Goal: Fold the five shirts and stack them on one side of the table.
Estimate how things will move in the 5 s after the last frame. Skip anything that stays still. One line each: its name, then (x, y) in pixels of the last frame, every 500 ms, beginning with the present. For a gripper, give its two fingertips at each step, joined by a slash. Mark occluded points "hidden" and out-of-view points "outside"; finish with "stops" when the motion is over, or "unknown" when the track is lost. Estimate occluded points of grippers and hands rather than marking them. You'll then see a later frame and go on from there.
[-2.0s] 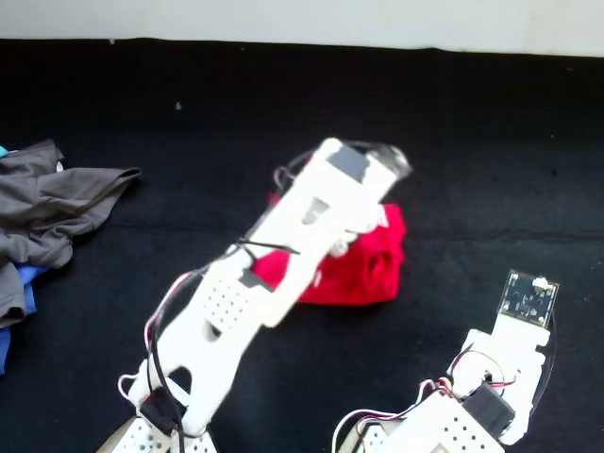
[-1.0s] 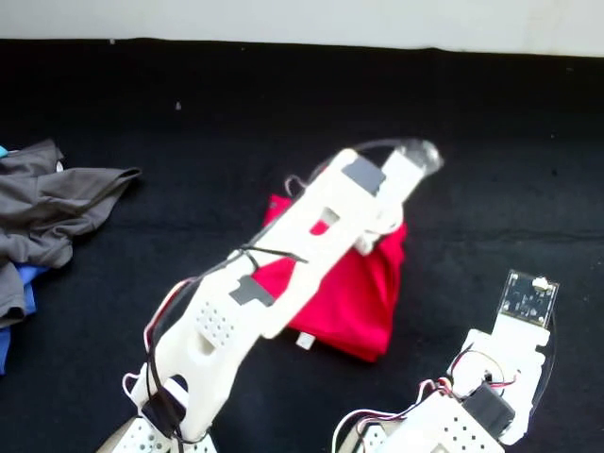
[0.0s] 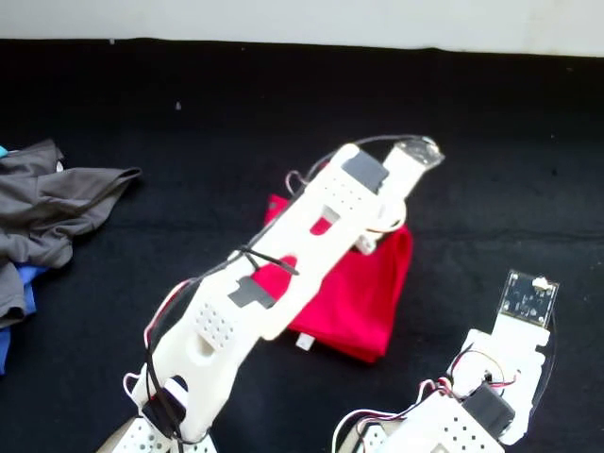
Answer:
red shirt: (333, 272) (331, 258) stops
left gripper: (377, 215)/(385, 222) (356, 195)/(364, 200) (331, 172)/(343, 178) (386, 207)/(396, 215) (388, 193)/(400, 202) (284, 170)/(299, 175) (279, 176)/(295, 182) (289, 195)/(306, 201) (267, 194)/(282, 199) (287, 198)/(303, 204) (283, 201)/(294, 205)

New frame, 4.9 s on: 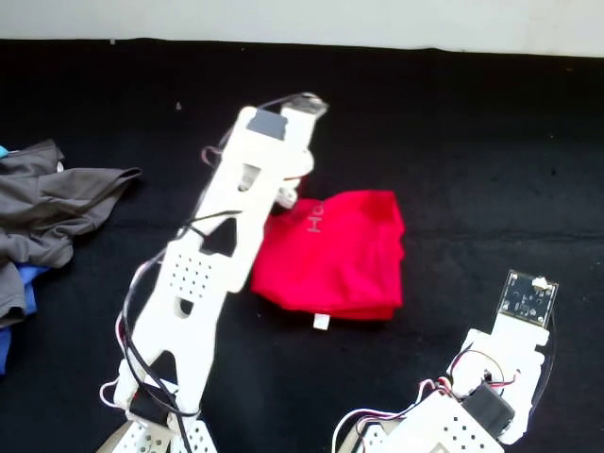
red shirt: (329, 255) (326, 252) (325, 251) (325, 251) (326, 253) (330, 253) (331, 252) (331, 251) (340, 243) (469, 189) (492, 176)
left gripper: (286, 204)/(296, 208) (272, 190)/(283, 194) (246, 201)/(258, 205) (212, 228)/(225, 232) (177, 271)/(188, 273) (170, 276)/(180, 278) stops
right gripper: (494, 356)/(502, 359) (477, 347)/(486, 349) (439, 313)/(454, 313) (389, 263)/(411, 258) (373, 270)/(398, 265) (384, 261)/(404, 257) (380, 250)/(394, 248) (377, 240)/(385, 238) (389, 226)/(397, 225) (520, 180)/(528, 180) (540, 170)/(549, 170)

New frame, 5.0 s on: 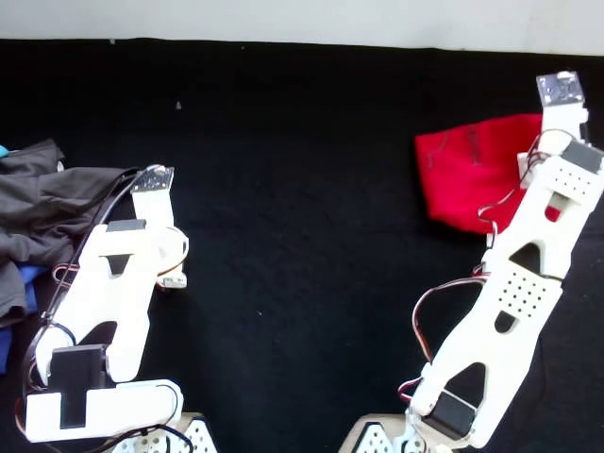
turquoise shirt: (2, 152) (2, 152) hidden hidden hidden (2, 155) (2, 159) (2, 163) (75, 169) (240, 264) (240, 281)
left gripper: (170, 276)/(180, 277) (170, 276)/(180, 277) (91, 257)/(107, 257) outside outside outside outside outside (42, 173)/(50, 175) (200, 204)/(212, 210) (180, 229)/(210, 242)
right gripper: (540, 170)/(549, 170) (553, 158)/(568, 160) (550, 140)/(570, 144) (527, 147)/(549, 149) (496, 172)/(520, 172) (466, 198)/(491, 195) (460, 203)/(485, 200) (460, 203)/(485, 200) (472, 203)/(497, 202) (501, 206)/(527, 208) (501, 206)/(527, 208)

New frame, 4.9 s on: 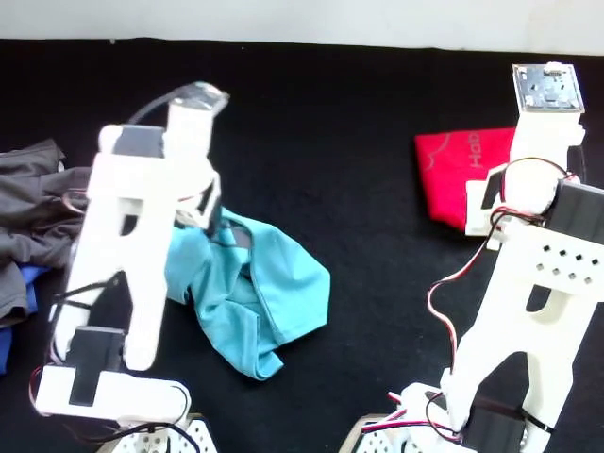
turquoise shirt: (240, 281) (240, 281) (240, 281) (240, 281) (242, 266) (243, 262) (257, 240) (275, 213) (323, 186) (331, 187) (331, 187)
left gripper: (184, 225)/(213, 237) (165, 246)/(197, 262) (38, 301)/(82, 310) (6, 315)/(33, 318) (0, 315)/(21, 318) (0, 315)/(25, 317) (0, 315)/(25, 317) (0, 315)/(23, 317) (0, 316)/(27, 317) stops
right gripper: (501, 206)/(527, 208) (501, 206)/(527, 208) (311, 259)/(334, 245) (244, 281)/(260, 269) (316, 210)/(335, 203) (282, 207)/(303, 198) (276, 203)/(292, 195) (285, 192)/(295, 187) (327, 162)/(344, 157) (258, 228)/(277, 216) (253, 260)/(268, 246)

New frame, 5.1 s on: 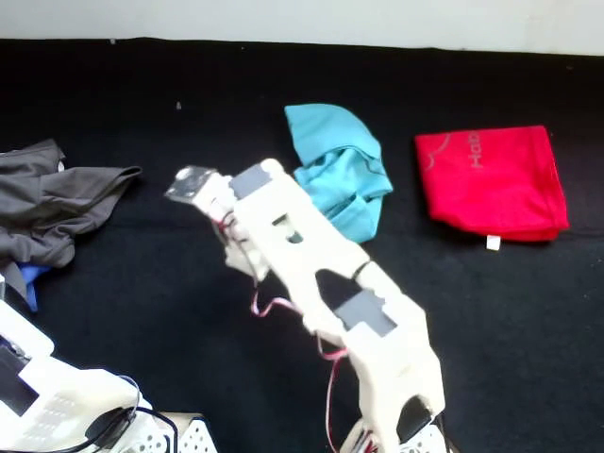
turquoise shirt: (331, 187) (331, 187) (331, 187) (333, 185) (335, 183) (326, 157) (216, 240) (223, 246) (229, 253) (236, 260) (239, 261)
left gripper: (0, 316)/(28, 317) (0, 316)/(28, 317) (3, 319)/(47, 321) (4, 319)/(49, 321) (6, 319)/(51, 322) (13, 313)/(59, 318) (21, 307)/(67, 314) (29, 300)/(75, 309) (36, 294)/(83, 304) (44, 288)/(91, 299) (45, 288)/(91, 300)
right gripper: (256, 264)/(270, 249) (274, 225)/(293, 210) (265, 212)/(283, 198) (277, 209)/(290, 199) (289, 205)/(296, 200) (288, 146)/(296, 142) (235, 190)/(243, 183) (234, 207)/(244, 199) (234, 225)/(245, 216) (233, 243)/(246, 232) (268, 269)/(279, 260)

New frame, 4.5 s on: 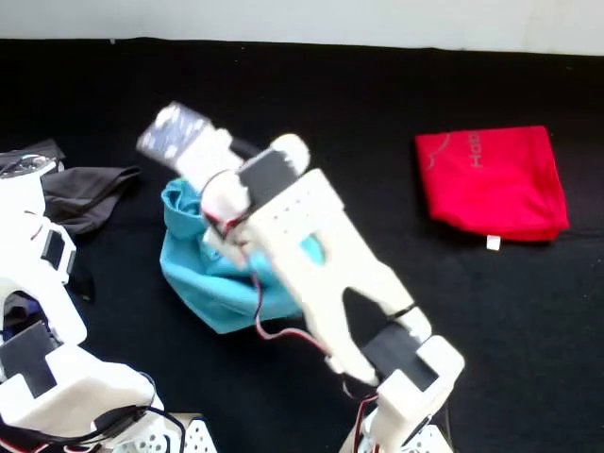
turquoise shirt: (236, 260) (239, 261) (242, 262) (247, 262) (258, 259) (279, 252) (300, 245) (304, 245) (304, 242) (278, 218) (274, 219)
left gripper: (44, 288)/(91, 299) (45, 288)/(91, 300) (45, 289)/(91, 301) (46, 289)/(92, 301) (79, 288)/(121, 304) (161, 285)/(194, 310) (242, 282)/(266, 315) (271, 302)/(295, 333) (260, 279)/(270, 289) (178, 229)/(185, 234) (138, 244)/(144, 250)
right gripper: (233, 243)/(246, 232) (268, 269)/(279, 260) (302, 296)/(311, 289) (330, 306)/(338, 300) (358, 277)/(366, 272) (400, 225)/(409, 221) (442, 173)/(451, 171) (449, 165)/(458, 163) (450, 164)/(459, 163) (477, 139)/(486, 139) (471, 158)/(480, 159)

